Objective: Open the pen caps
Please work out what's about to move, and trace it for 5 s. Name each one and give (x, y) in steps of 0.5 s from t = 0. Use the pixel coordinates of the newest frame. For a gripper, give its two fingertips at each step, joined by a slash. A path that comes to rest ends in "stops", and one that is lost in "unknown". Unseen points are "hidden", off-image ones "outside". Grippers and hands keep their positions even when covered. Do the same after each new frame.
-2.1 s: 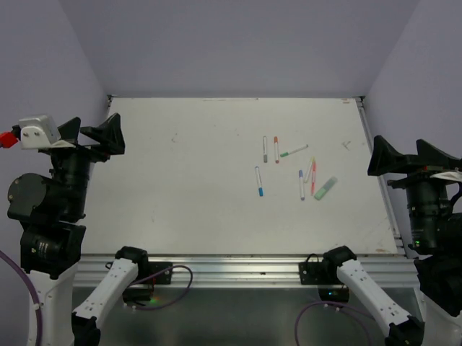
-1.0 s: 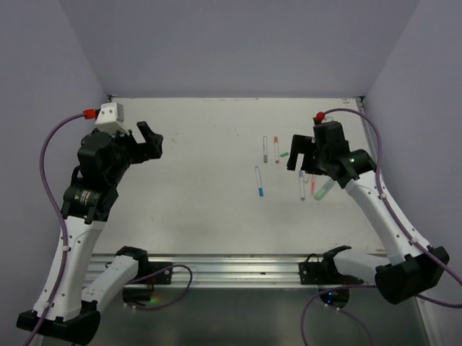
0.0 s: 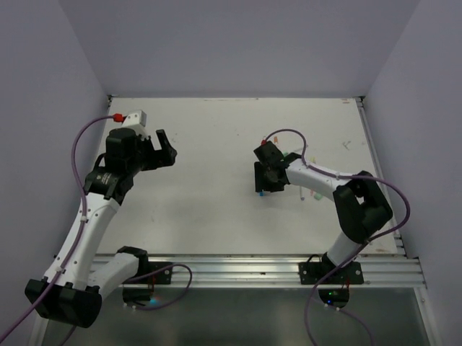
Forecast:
white marker with blue end: hidden hidden hidden (253, 176) (225, 162) (217, 165) (217, 165) (216, 165) (214, 163) (212, 159) (211, 156)
blue pen cap: (261, 192) (261, 192) hidden hidden (230, 178) (222, 179) (222, 179) (221, 179) (219, 178) (219, 175) (218, 173)
robot's left gripper: (150, 156)/(176, 152) (152, 156)/(177, 153) (154, 157)/(178, 153) (171, 157)/(192, 151) (197, 162)/(216, 155) (206, 159)/(219, 154) (210, 158)/(219, 154) (211, 158)/(219, 155) (213, 157)/(216, 156) (213, 153)/(216, 152) (212, 151)/(215, 150)
robot's right gripper: (259, 190)/(270, 190) (259, 192)/(269, 192) (262, 192)/(266, 192) (255, 190)/(257, 189) (229, 178)/(231, 178) (221, 179)/(222, 178) (220, 180)/(222, 179) (219, 179)/(221, 178) (218, 179)/(220, 178) (214, 181)/(220, 178) (212, 180)/(218, 177)

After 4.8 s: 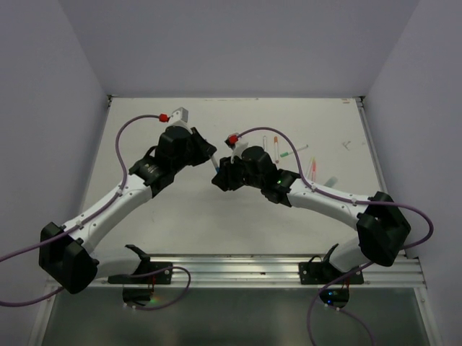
white marker with blue end: (212, 155) (211, 157) (210, 155) (210, 151) (209, 147) (207, 144) (196, 132) (176, 111) (190, 141) (194, 146) (194, 148)
blue pen cap: (219, 172) (218, 174) (218, 172) (218, 169) (218, 166) (216, 163) (206, 146) (189, 126) (198, 157) (202, 162) (202, 163)
robot's left gripper: (213, 150)/(215, 149) (212, 152)/(215, 151) (212, 153)/(215, 152) (212, 149)/(215, 148) (210, 142)/(212, 141) (206, 137)/(209, 136) (178, 102)/(180, 100) (174, 101)/(177, 100) (194, 136)/(196, 135) stops
robot's right gripper: (212, 181)/(218, 178) (212, 179)/(217, 177) (212, 179)/(214, 178) (211, 178)/(213, 176) (211, 172)/(212, 170) (209, 171)/(211, 169) (214, 201)/(215, 201) (211, 203)/(223, 193) (196, 176)/(213, 163) (194, 170)/(205, 162) (196, 168)/(203, 163)

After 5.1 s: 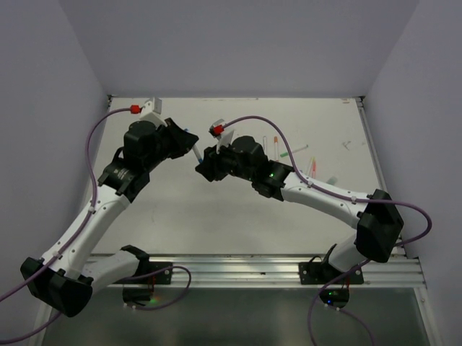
white marker with blue end: (194, 148) (193, 148) (194, 150) (195, 149) (201, 145) (171, 91) (184, 115) (188, 143) (183, 152) (187, 151) (187, 151)
robot's left gripper: (195, 138)/(197, 137) (194, 140)/(196, 139) (194, 141)/(197, 140) (194, 140)/(197, 139) (199, 135)/(201, 134) (167, 81)/(170, 79) (180, 102)/(183, 100) (187, 137)/(190, 136) (182, 147)/(185, 147) (179, 147)/(188, 144) (171, 151)/(191, 145)
robot's right gripper: (196, 168)/(203, 163) (196, 168)/(201, 164) (196, 167)/(198, 165) (197, 168)/(199, 166) (202, 166)/(204, 164) (220, 207)/(222, 205) (225, 206)/(227, 205) (224, 202)/(226, 201) (219, 201)/(221, 200) (214, 199)/(216, 198) (202, 185)/(204, 184)

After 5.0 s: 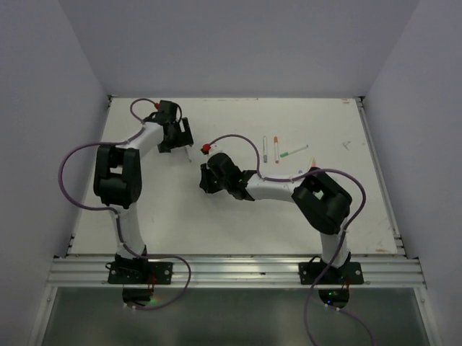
white marker with grey end: (265, 148) (265, 148) (265, 148) (265, 148) (265, 148) (265, 148) hidden (212, 158) (211, 157) stops
grey pen cap: (265, 159) (265, 159) (265, 159) hidden (265, 159) (265, 160) (264, 165) (229, 172) (218, 174) (215, 173) (214, 172)
robot's left gripper: (171, 151)/(191, 145) (161, 166)/(182, 158) (163, 184)/(183, 177) (162, 176)/(182, 168) (157, 168)/(180, 161) (155, 169)/(178, 162) (165, 159)/(186, 153) (188, 142)/(208, 137) (202, 146)/(216, 141) (206, 149)/(214, 146) (211, 150)/(212, 149)
robot's right gripper: (201, 184)/(204, 184) (196, 180)/(199, 179) (194, 178)/(201, 176) (209, 155)/(224, 152) (265, 153)/(277, 154) (264, 160)/(271, 160) (264, 164)/(266, 164) (224, 171)/(225, 170) (218, 175)/(219, 174) (215, 174)/(217, 173) (213, 173)/(217, 172)

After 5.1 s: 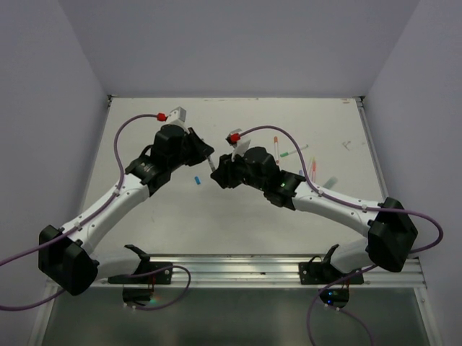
white marker with grey end: (208, 155) (207, 155) (208, 154) (209, 149) (211, 143) (196, 110) (179, 79) (196, 121) (197, 143) (196, 152) (199, 149)
grey pen cap: (214, 172) (213, 172) (215, 171) (216, 165) (217, 159) (225, 176) (232, 199) (226, 192) (228, 194) (226, 193) (224, 191)
robot's left gripper: (211, 150)/(212, 150) (210, 150)/(212, 149) (212, 149)/(213, 148) (212, 142)/(213, 142) (212, 132)/(213, 131) (192, 86)/(193, 85) (179, 62)/(180, 61) (197, 115)/(199, 114) (199, 138)/(200, 137) (196, 149)/(198, 149) (197, 145)/(199, 144)
robot's right gripper: (211, 175)/(218, 171) (208, 176)/(219, 170) (210, 173)/(214, 171) (211, 168)/(213, 167) (212, 161)/(214, 160) (223, 189)/(225, 188) (230, 203)/(232, 202) (224, 194)/(226, 193) stops

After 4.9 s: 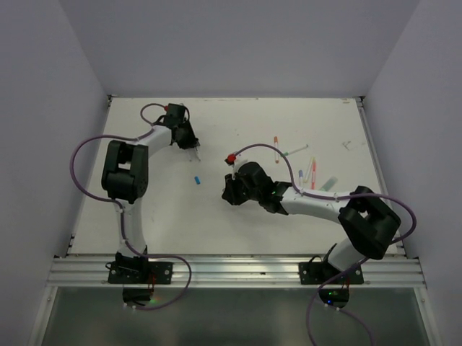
white marker with grey end: (196, 149) (209, 148) (219, 146) stops
grey pen cap: (225, 192) (219, 188) hidden hidden (218, 180) stops
white marker with orange cap: (276, 150) (276, 150) (276, 150) (276, 150) (276, 150) (276, 150) (274, 149) (262, 151) (242, 155) (233, 159) (233, 162)
robot's left gripper: (197, 146)/(199, 145) (195, 146)/(200, 144) (186, 126)/(201, 119) (159, 134)/(182, 127) (149, 143)/(174, 137) (150, 147)/(175, 141) (151, 149)/(176, 143) (160, 151)/(184, 147) (189, 153)/(209, 149) (212, 145)/(230, 141) (223, 146)/(233, 144)
robot's right gripper: (223, 196)/(225, 195) (217, 191)/(219, 190) (215, 181)/(217, 181) (214, 179)/(225, 177) (237, 155)/(251, 154) (272, 150)/(281, 151) (272, 155)/(278, 156) (273, 157)/(273, 158) (240, 161)/(240, 161) (237, 169)/(237, 169) (236, 170)/(236, 170)

